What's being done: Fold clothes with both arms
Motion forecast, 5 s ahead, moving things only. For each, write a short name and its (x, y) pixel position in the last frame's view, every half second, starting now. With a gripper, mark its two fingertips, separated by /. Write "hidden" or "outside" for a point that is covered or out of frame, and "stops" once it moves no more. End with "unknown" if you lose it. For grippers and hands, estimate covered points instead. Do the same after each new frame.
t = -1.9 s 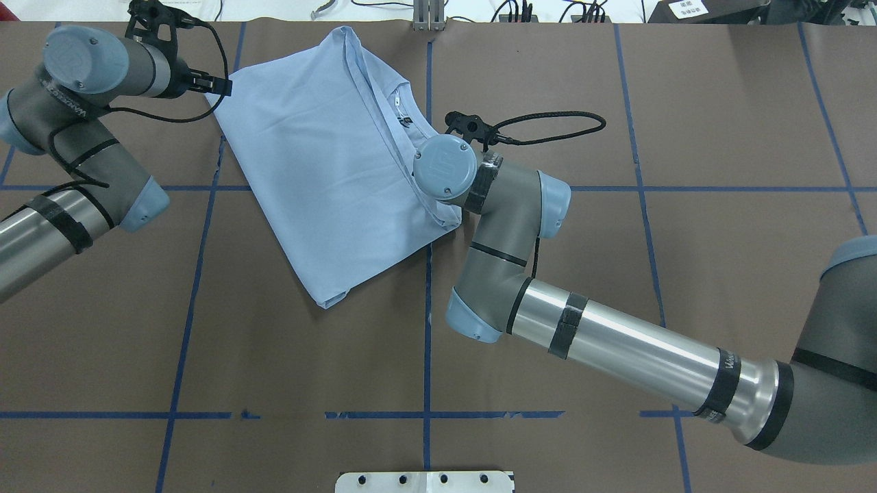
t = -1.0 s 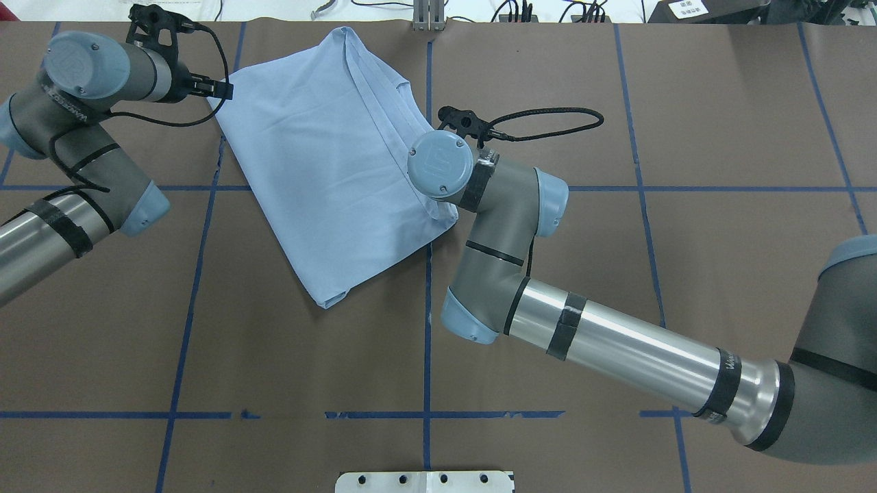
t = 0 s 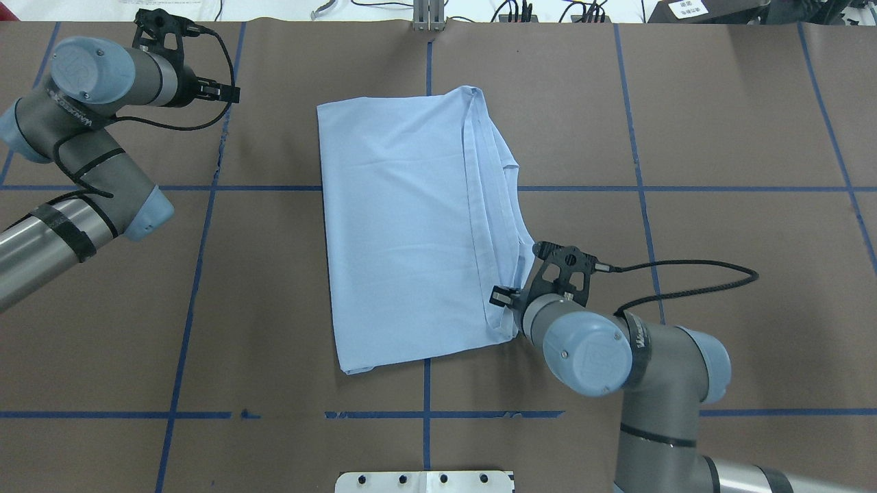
light blue shirt: (422, 229) (427, 240) (430, 246) (432, 246) (433, 246) stops
robot's left gripper: (189, 84)/(235, 94) (190, 84)/(236, 94) (190, 84)/(236, 94) (193, 88)/(239, 97) (198, 90)/(243, 99) (197, 91)/(243, 100) (196, 92)/(242, 101) (197, 92)/(242, 101) (197, 93)/(242, 102) (198, 94)/(243, 103) (207, 93)/(253, 101)
robot's right gripper: (517, 293)/(518, 294) (517, 322)/(530, 325) (493, 308)/(544, 308) (471, 338)/(523, 330) (490, 338)/(502, 334) (492, 338)/(504, 334) (497, 335)/(503, 333) (508, 326)/(508, 326) (546, 329)/(546, 329) (546, 339)/(552, 340) (517, 314)/(564, 318)

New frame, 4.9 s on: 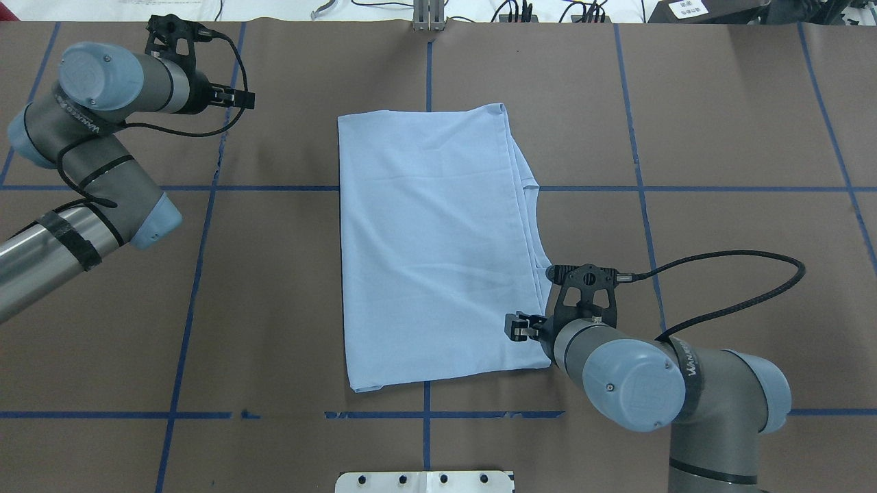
robot's left gripper: (205, 92)/(250, 101) (239, 138)/(284, 136) (304, 268)/(351, 254) (337, 346)/(364, 331) (339, 369)/(366, 353) (344, 385)/(371, 369) (351, 384)/(370, 373) (355, 384)/(369, 376) (362, 381)/(364, 380) stops
robot's right gripper: (521, 318)/(563, 321) (507, 282)/(555, 300) (511, 267)/(553, 291) (513, 264)/(556, 288) (515, 265)/(557, 289) (516, 266)/(558, 290) (517, 266)/(559, 290) (518, 267)/(560, 291) (523, 269)/(564, 294) (524, 287)/(567, 312) (526, 307)/(568, 328)

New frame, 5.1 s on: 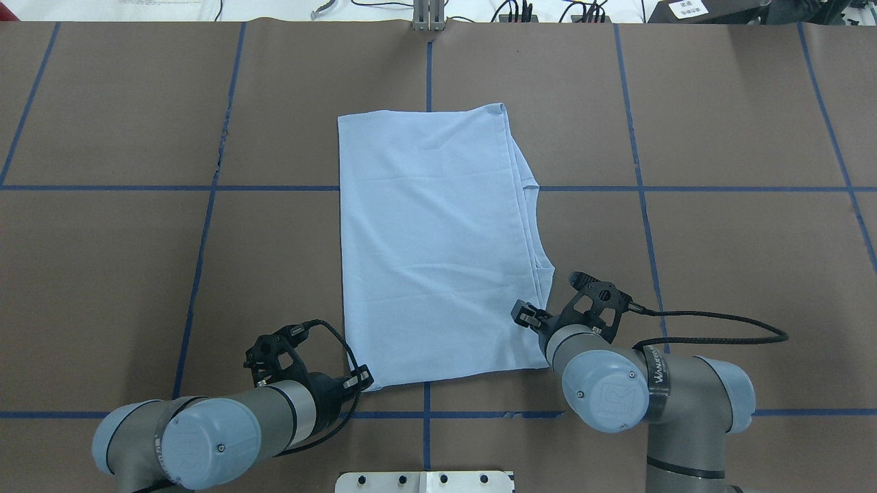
light blue shirt: (440, 248) (440, 248) (440, 248) (440, 248) (440, 248) (440, 248) (440, 248) (437, 257) (438, 289) (439, 293) (437, 258)
robot's left gripper: (364, 382)/(365, 381) (364, 381)/(365, 381) (363, 382)/(364, 381) (363, 382)/(364, 381) (364, 382)/(365, 381) (364, 381)/(365, 381) (364, 381)/(365, 381) (367, 383)/(368, 383) (347, 396)/(348, 395) (339, 361)/(341, 360) (342, 266)/(343, 266)
robot's right gripper: (527, 308)/(568, 328) (530, 309)/(566, 326) (523, 301)/(557, 315) (524, 300)/(557, 313) (523, 300)/(551, 311) (523, 299)/(545, 308) (531, 300)/(533, 301) (524, 293)/(527, 294) (536, 326)/(539, 327) (528, 319)/(530, 320) (518, 259)/(521, 260)

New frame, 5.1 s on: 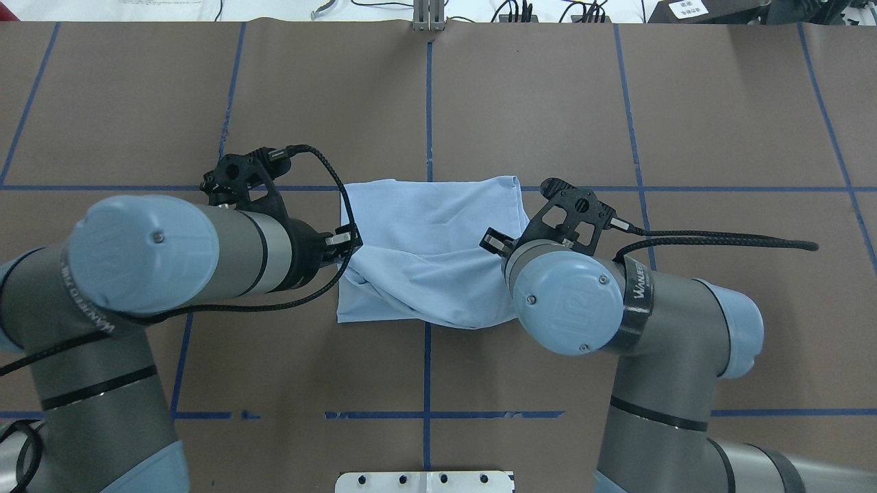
light blue shirt: (437, 252) (436, 243) (436, 240) stops
robot's left gripper: (342, 254)/(343, 254) (339, 190)/(341, 190) (343, 163)/(344, 163) (337, 170)/(338, 169) (322, 170)/(349, 167) (301, 172)/(350, 169) stops
robot's right gripper: (518, 252)/(521, 253) (511, 216)/(513, 217) (508, 204)/(510, 205) (507, 201)/(511, 204) (486, 183)/(521, 197) (442, 208)/(492, 219) (421, 229)/(469, 233) (430, 237)/(477, 237) (451, 223)/(496, 211) (494, 162)/(538, 146) (484, 115)/(530, 100)

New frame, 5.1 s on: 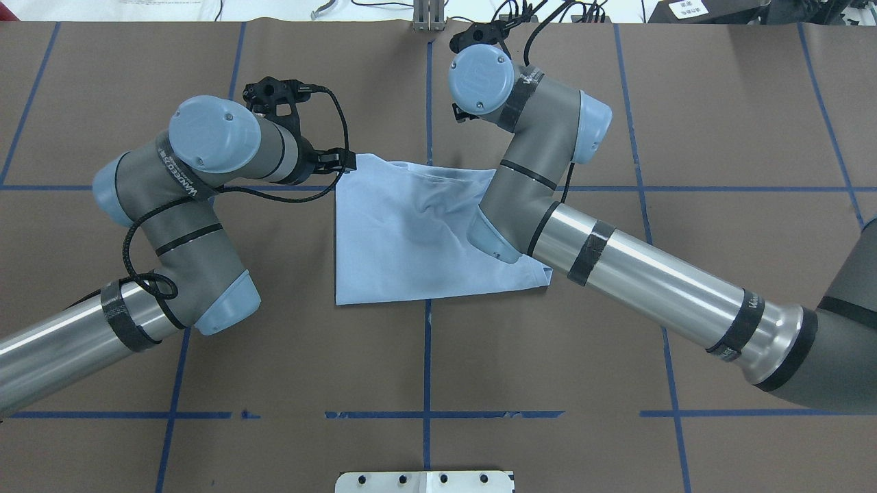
light blue shirt: (436, 233) (436, 233) (436, 233) (436, 233) (438, 229) (443, 225) (448, 222) stops
robot's left gripper: (298, 170)/(347, 167) (298, 170)/(346, 167) (298, 171)/(347, 167) (297, 172)/(346, 168) (297, 172)/(346, 169) (296, 173)/(344, 170) (296, 176)/(344, 172) (294, 178)/(342, 174) (287, 172)/(336, 170) (171, 123)/(229, 136) outside/(27, 107)
robot's right gripper: (477, 114)/(524, 100) (456, 146)/(505, 140) (472, 172)/(508, 168) (494, 174)/(501, 173) (508, 162)/(508, 162) (522, 148)/(522, 148) (522, 146)/(522, 146) (488, 137)/(519, 134) (488, 140)/(539, 137) (654, 101)/(707, 90) (845, 118)/outside

